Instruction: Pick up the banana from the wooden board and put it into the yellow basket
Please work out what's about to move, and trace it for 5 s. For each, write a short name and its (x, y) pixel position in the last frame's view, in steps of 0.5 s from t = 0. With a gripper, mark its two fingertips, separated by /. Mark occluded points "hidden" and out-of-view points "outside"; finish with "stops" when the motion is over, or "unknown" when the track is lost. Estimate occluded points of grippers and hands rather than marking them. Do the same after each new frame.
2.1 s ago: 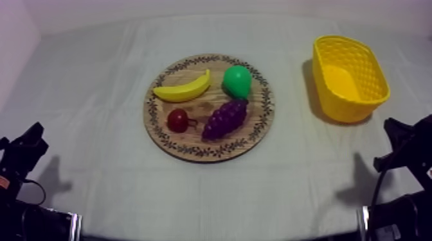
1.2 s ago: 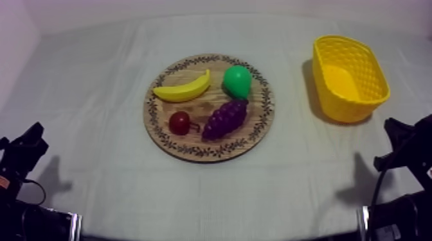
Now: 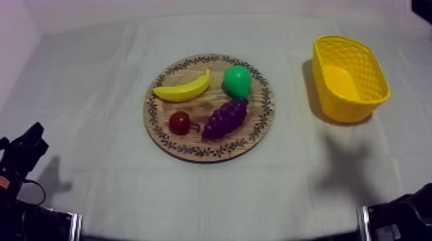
yellow toy banana: (184, 90) (184, 90) (184, 90) (184, 90) (184, 90) (184, 90) (184, 90) (184, 90) (186, 86) (203, 65) (223, 26)
robot's right gripper: (410, 6)/(410, 6) outside outside (219, 44)/(218, 43) (198, 62)/(194, 47) (191, 78)/(181, 35) (189, 92)/(180, 54) (186, 102)/(179, 67) (192, 98)/(188, 83) (202, 80)/(199, 67) (243, 23)/(243, 10)

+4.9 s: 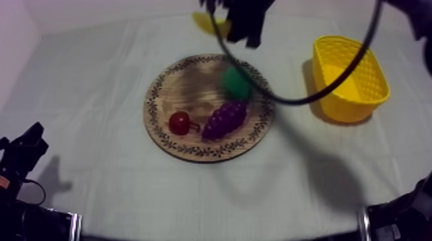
yellow toy banana: (223, 26) hidden (367, 1) (364, 34) (355, 57) (345, 75) (342, 81) stops
robot's right gripper: (231, 41)/(230, 27) outside (357, 3)/outside (358, 43)/(363, 36) (348, 64)/(353, 57) (346, 69)/(356, 56) (358, 46)/(375, 35) (379, 25)/(385, 24) (399, 47)/(400, 47) (396, 100)/(396, 100) (390, 122)/(391, 122)

